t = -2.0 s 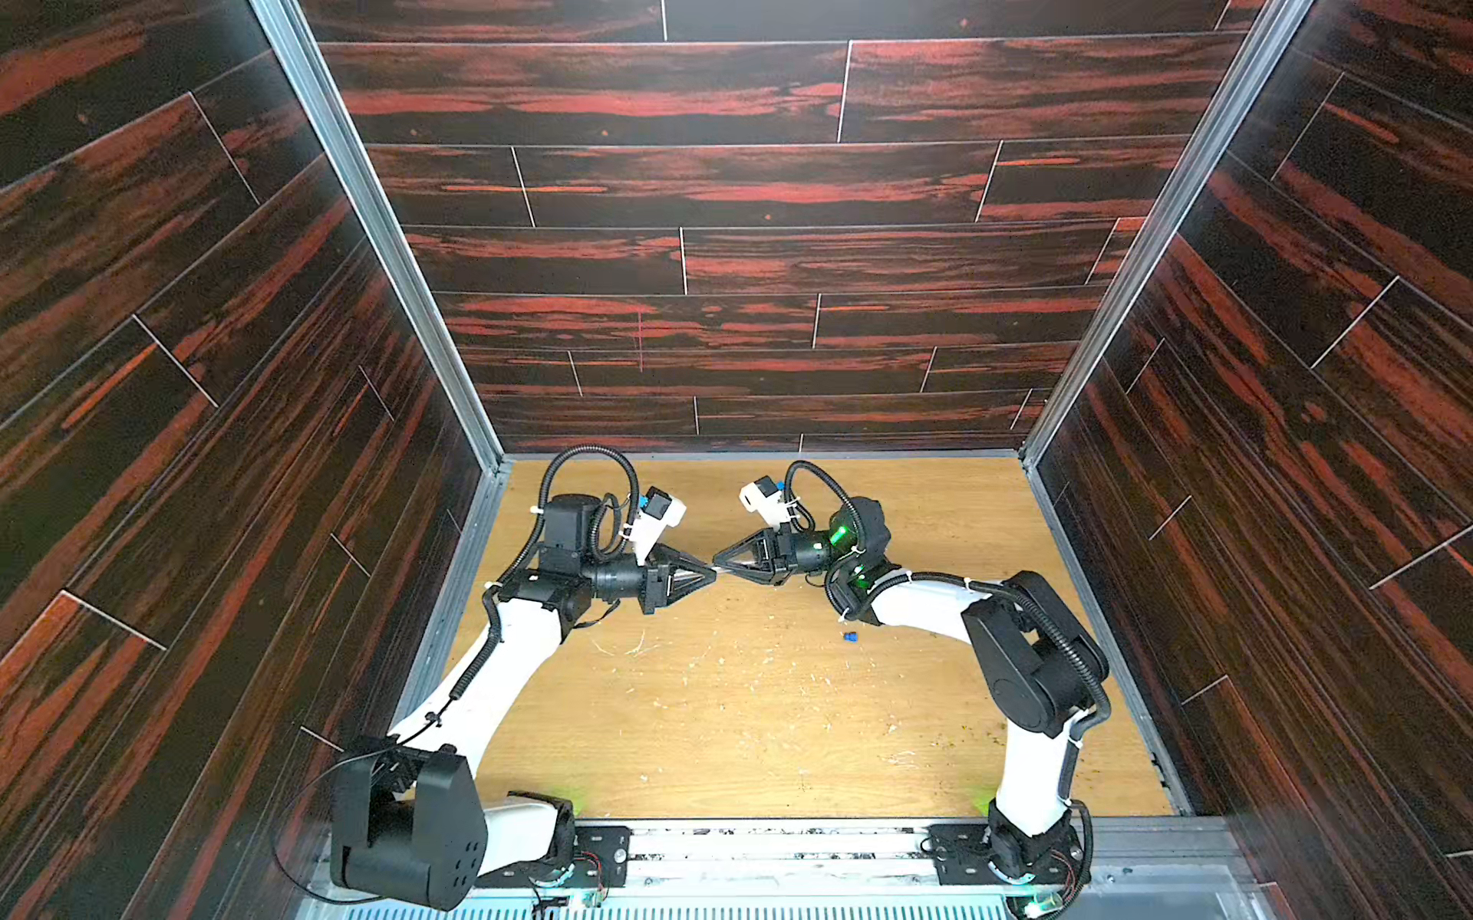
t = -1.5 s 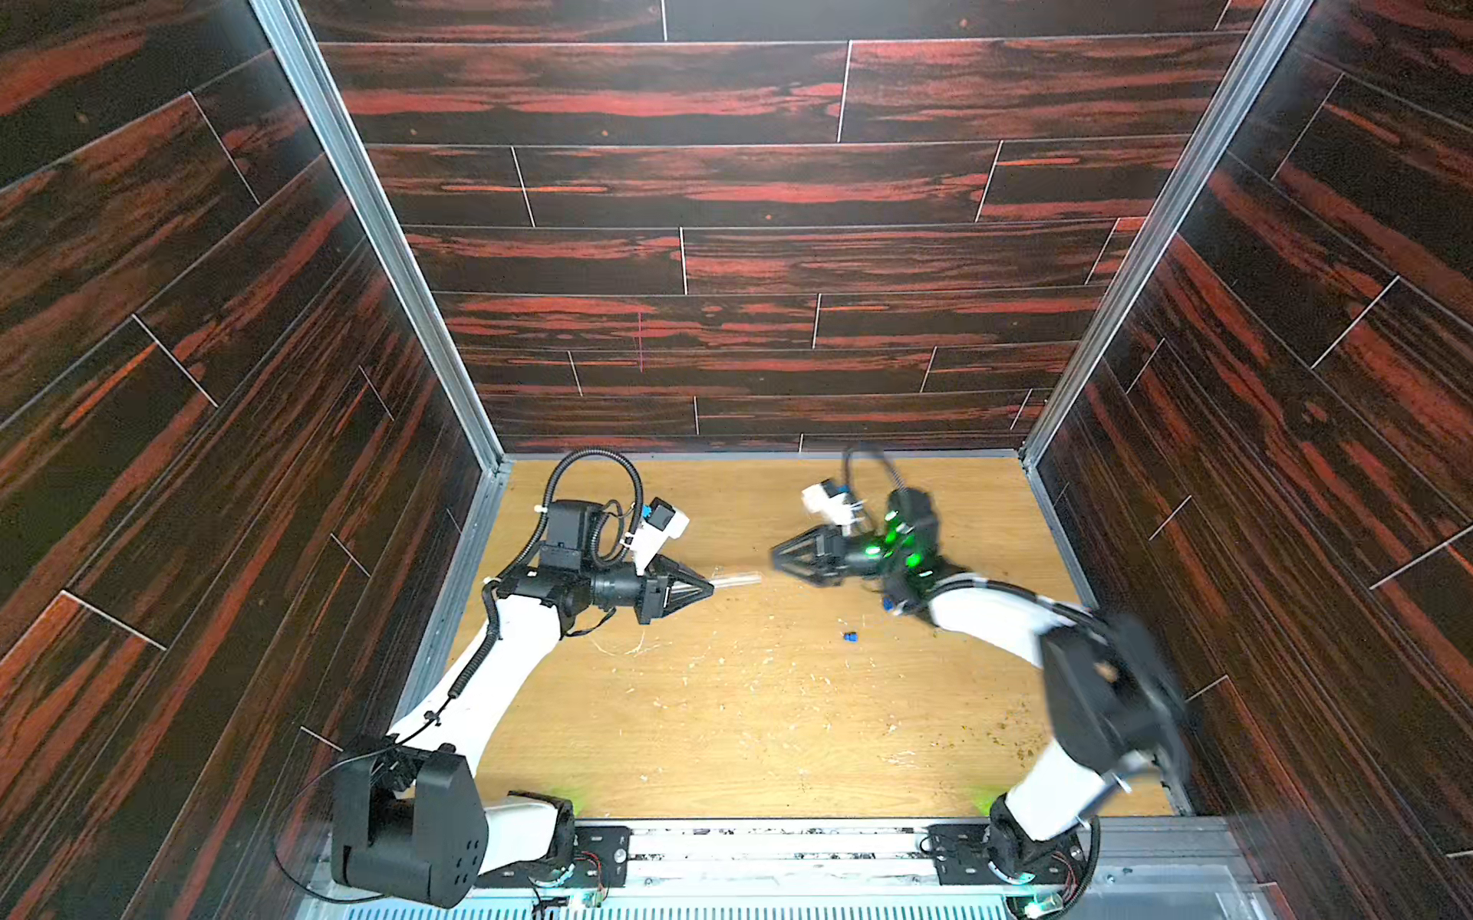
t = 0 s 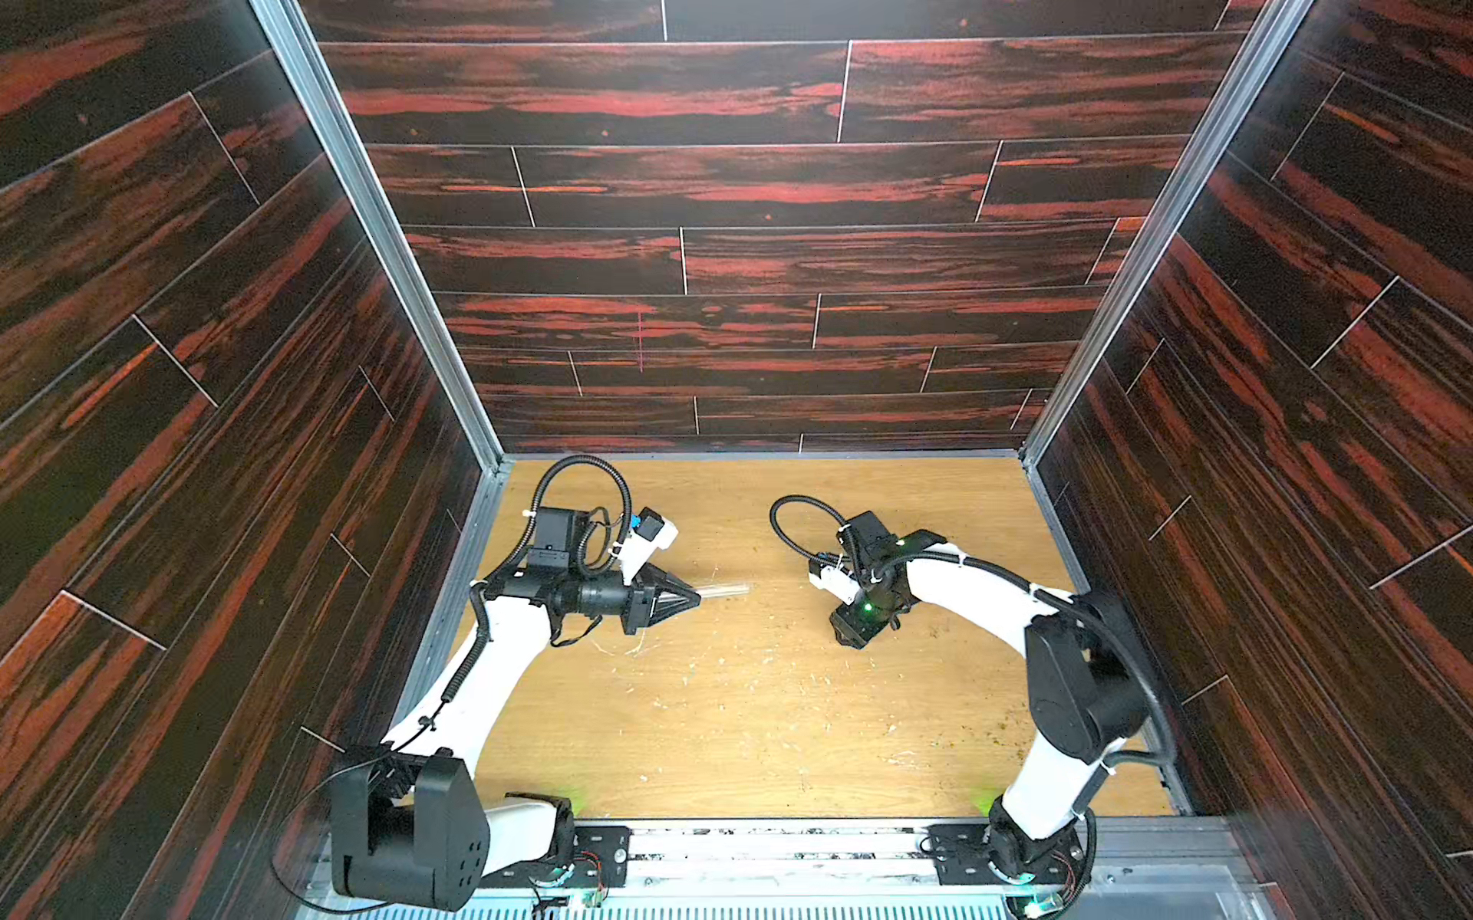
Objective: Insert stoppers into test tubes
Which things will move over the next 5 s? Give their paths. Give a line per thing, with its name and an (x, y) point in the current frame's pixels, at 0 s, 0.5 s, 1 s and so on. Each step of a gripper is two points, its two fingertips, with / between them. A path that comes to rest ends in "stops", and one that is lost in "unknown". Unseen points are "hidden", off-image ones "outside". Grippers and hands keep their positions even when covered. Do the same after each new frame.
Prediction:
robot's right gripper: (844, 635)/(863, 616) (846, 647)/(863, 628) (846, 649)/(860, 632) (846, 648)/(855, 637) stops

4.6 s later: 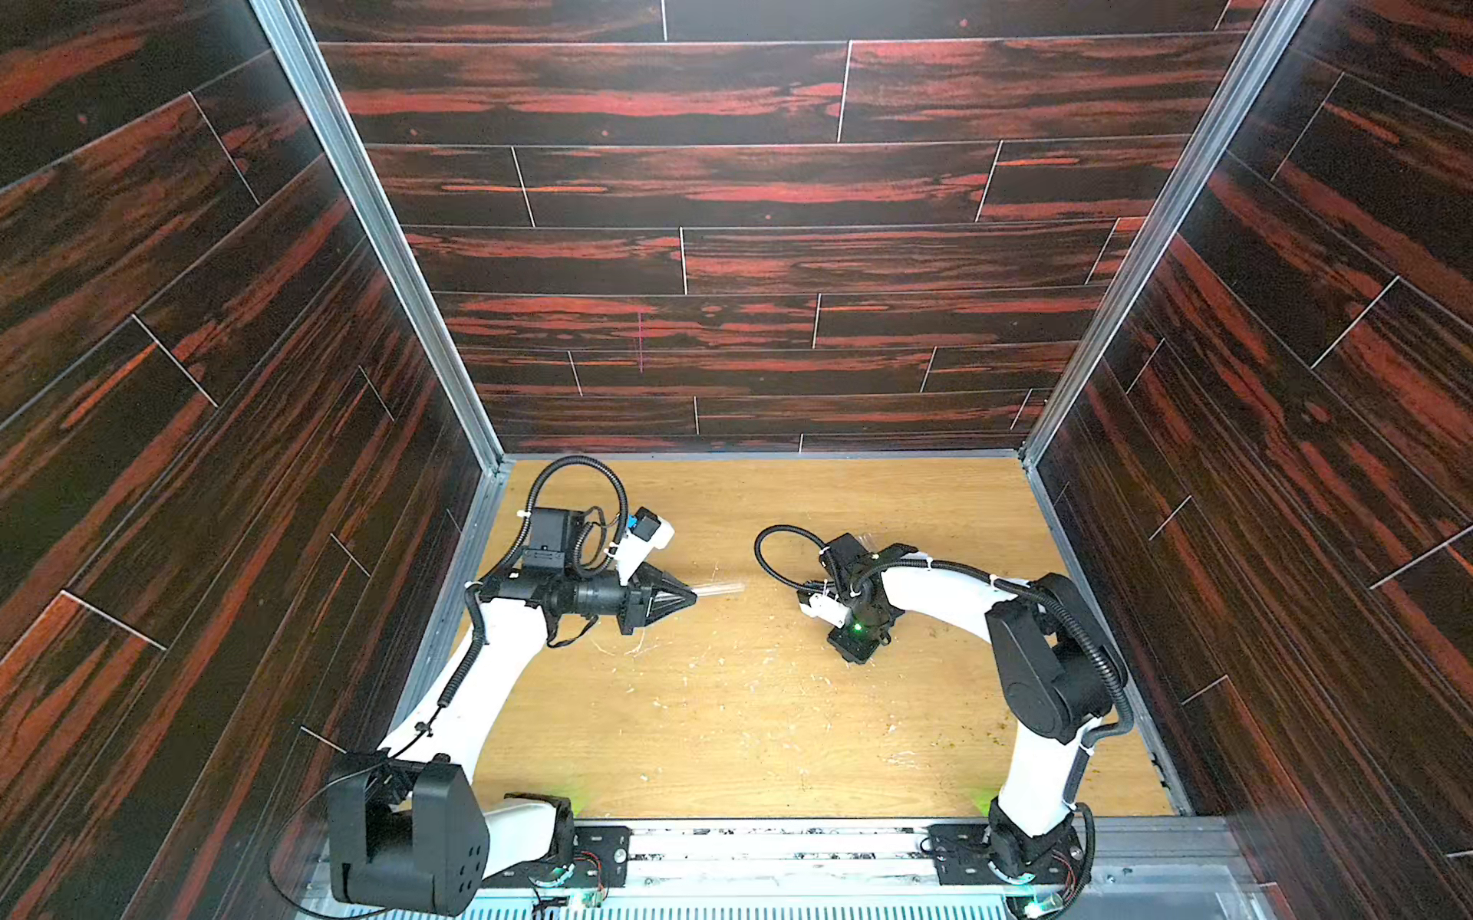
clear test tube: (707, 593) (712, 599) (717, 604) (735, 625) (748, 638) stops
robot's left gripper: (691, 592)/(693, 597) (690, 592)/(693, 597) (700, 600)/(702, 605) (723, 630)/(725, 635) (733, 635)/(734, 640) stops
robot's right gripper: (850, 653)/(855, 645) (849, 653)/(854, 646) (839, 634)/(845, 626) (819, 645)/(823, 635) (808, 636)/(811, 626) (801, 641)/(804, 631) stops

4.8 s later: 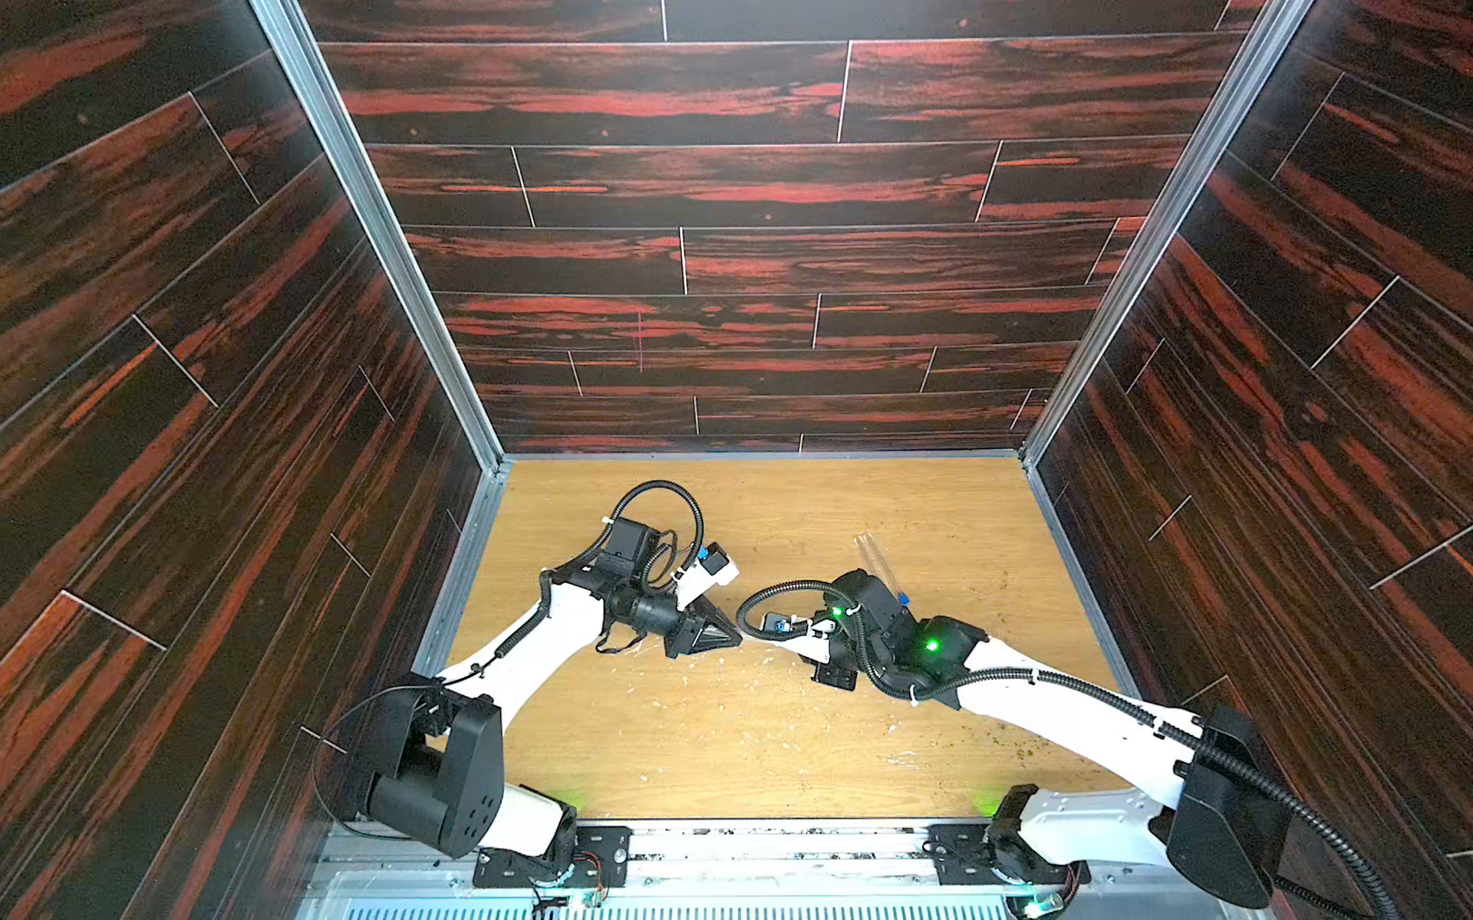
clear test tube: (753, 639) (755, 639) (755, 639) (755, 639) (755, 639) (754, 639) (753, 637) (752, 637) (751, 635) (757, 635) (741, 607)
robot's left gripper: (739, 635)/(741, 641) (741, 637)/(742, 642) (741, 637)/(743, 642) (741, 637)/(743, 642) (741, 637)/(743, 642) (740, 635)/(742, 640) (740, 634)/(742, 638) (740, 634)/(742, 638) (738, 632)/(740, 637) (742, 632)/(743, 636) (722, 602)/(723, 607)
robot's right gripper: (797, 642)/(800, 632) (798, 643)/(801, 633) (798, 644)/(801, 634) (797, 644)/(800, 634) (797, 644)/(799, 634) (794, 642)/(796, 633) (792, 640)/(795, 631) (792, 640)/(794, 631) (790, 637)/(792, 630) (779, 639)/(784, 621) (788, 627)/(798, 599)

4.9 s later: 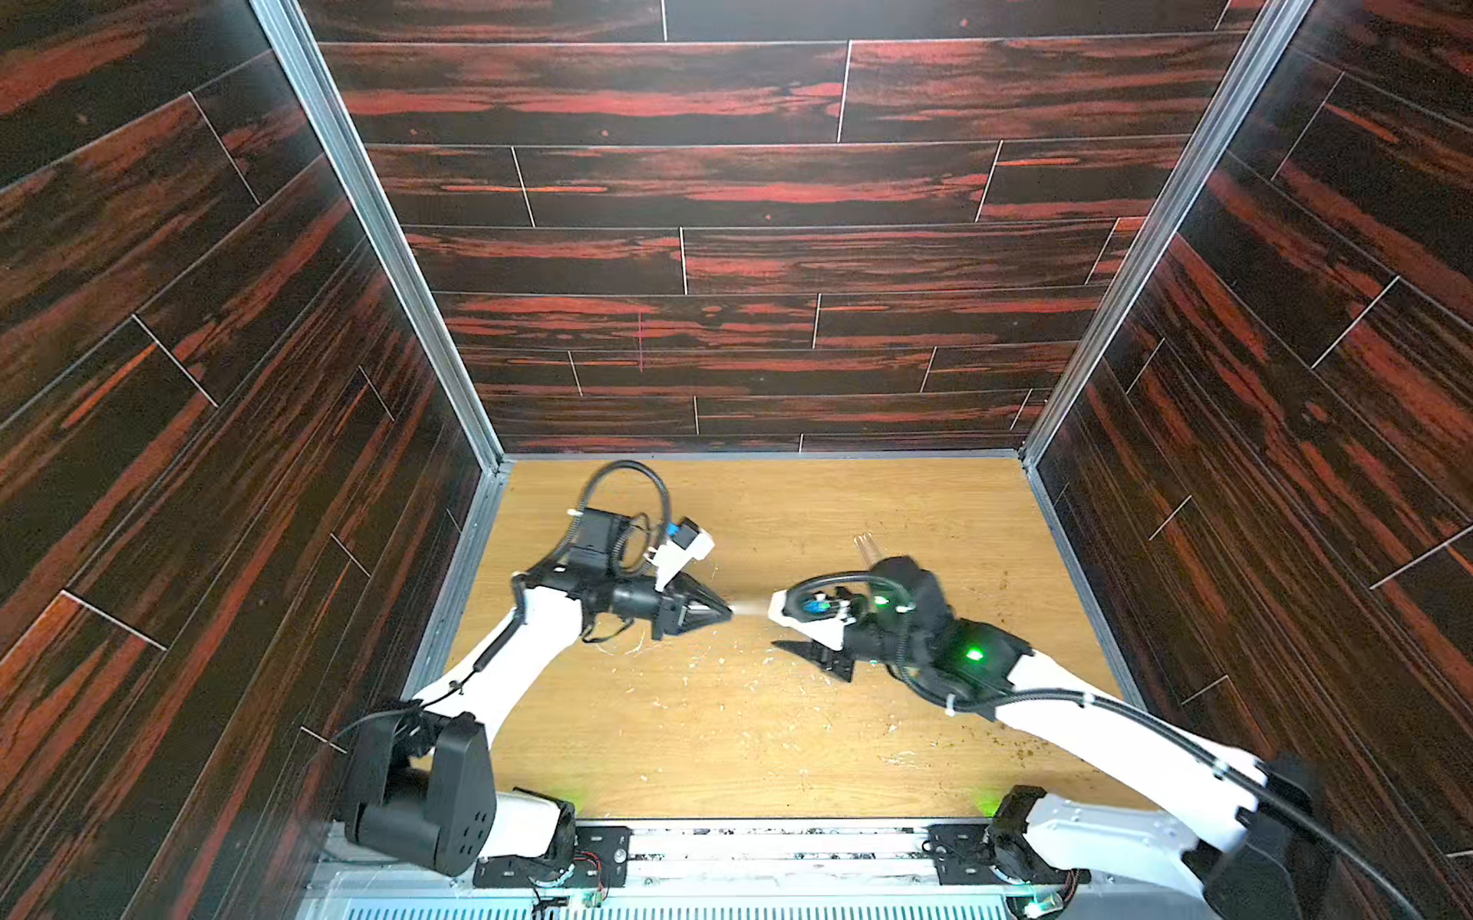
clear test tube: (743, 609) (734, 596) (730, 593) stops
robot's left gripper: (729, 609)/(730, 614) (711, 592)/(713, 598) stops
robot's right gripper: (778, 636)/(786, 607) (805, 610)/(811, 590) (785, 613)/(789, 594) (780, 608)/(784, 590) (775, 603)/(778, 589) (770, 594)/(772, 585) (765, 589)/(766, 583) (761, 585)/(762, 580) (754, 582)/(755, 577) (750, 581)/(750, 577) (754, 602)/(758, 582)

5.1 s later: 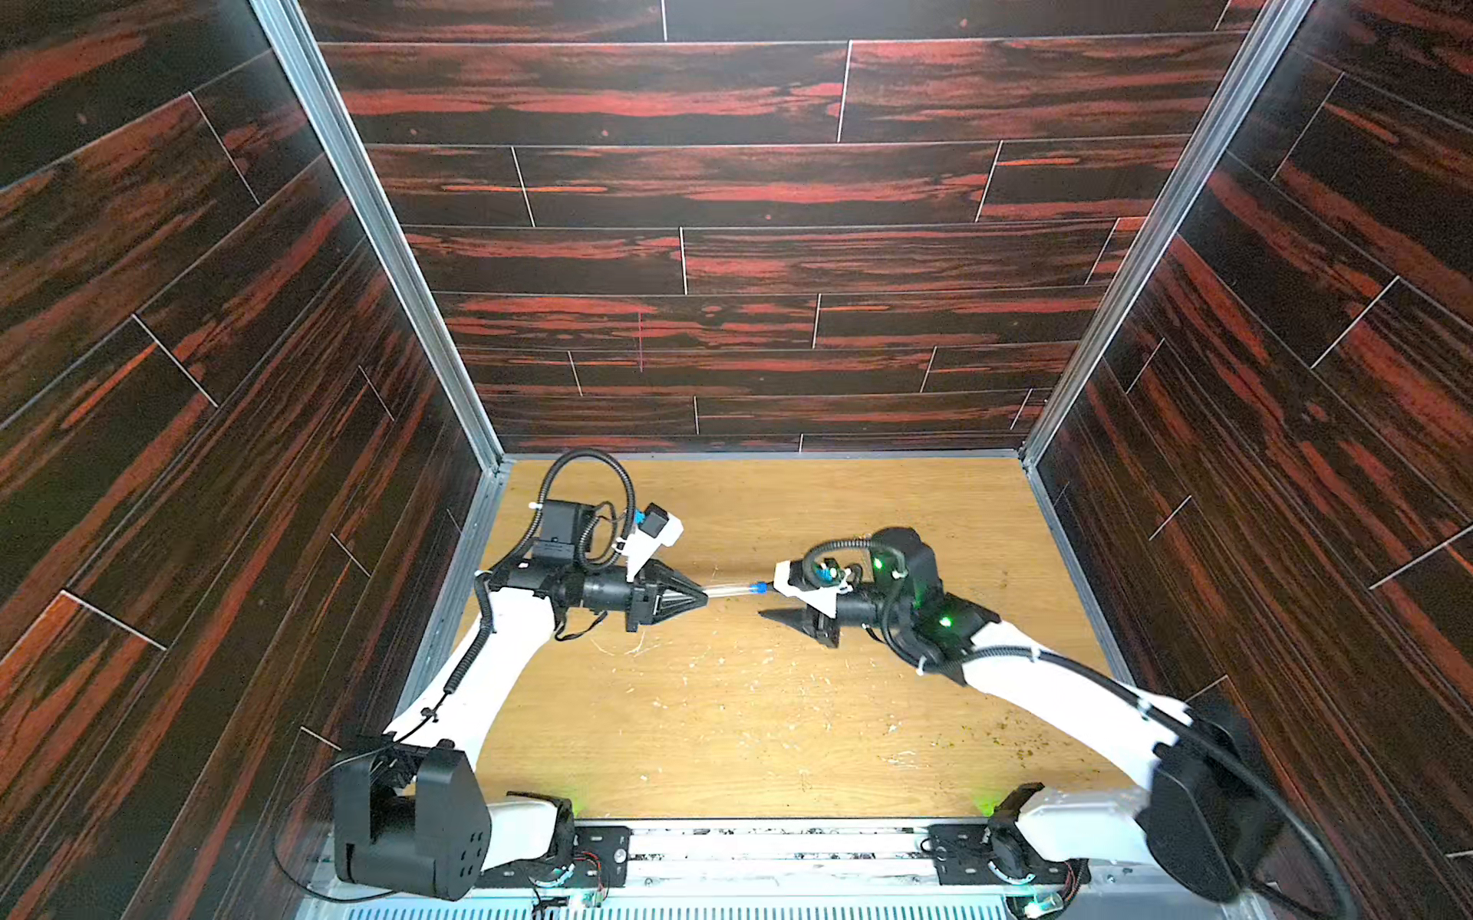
clear test tube: (723, 591) (730, 596) (732, 596) (734, 598) (732, 598) (762, 577) (822, 573) stops
small blue stopper: (762, 586) (769, 593) hidden hidden hidden hidden hidden hidden hidden hidden (842, 612)
robot's left gripper: (706, 594)/(708, 599) (715, 597)/(716, 602) (716, 598)/(717, 603) (718, 600)/(720, 606) (716, 593)/(720, 613) (657, 558)/(689, 586) (567, 561)/(621, 559) (551, 581)/(606, 574) (537, 589)/(592, 578) stops
robot's right gripper: (761, 608)/(765, 585) (778, 616)/(787, 582) (768, 615)/(776, 579) (755, 598)/(757, 585) (756, 599)/(758, 589) (799, 600)/(804, 593) (833, 594)/(840, 591) (840, 596)/(848, 595) (837, 597)/(857, 593) (844, 581)/(877, 575) (892, 554)/(944, 551)

